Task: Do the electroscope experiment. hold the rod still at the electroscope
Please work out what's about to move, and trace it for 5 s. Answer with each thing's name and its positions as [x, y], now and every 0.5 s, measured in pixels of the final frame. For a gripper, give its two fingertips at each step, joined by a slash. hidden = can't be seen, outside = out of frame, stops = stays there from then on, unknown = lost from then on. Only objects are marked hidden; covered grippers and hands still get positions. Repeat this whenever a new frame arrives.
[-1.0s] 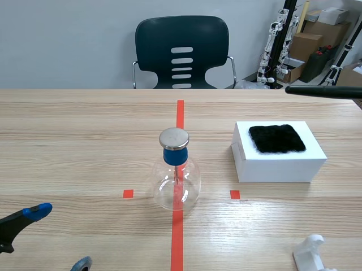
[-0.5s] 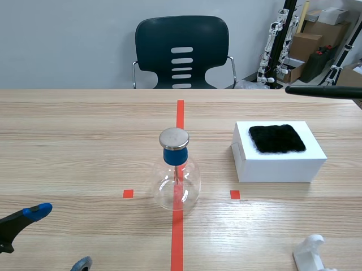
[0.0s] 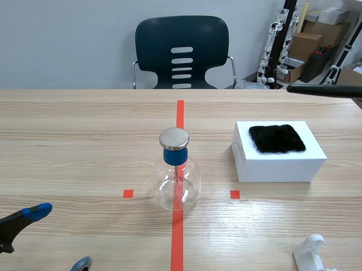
black rubber rod: [325, 91] [325, 75] [286, 72] [260, 87] [259, 101] stops
robot's right gripper: outside outside outside [326, 69]/[327, 61] [323, 81]/[322, 73] stops

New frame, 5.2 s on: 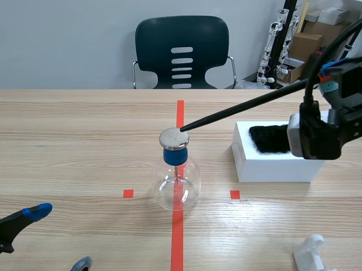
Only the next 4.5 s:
black rubber rod: [259, 101] [259, 101] [275, 100] [291, 108] [293, 142] stops
robot's right gripper: [323, 81]/[322, 74] [323, 81]/[322, 74] outside outside outside stops

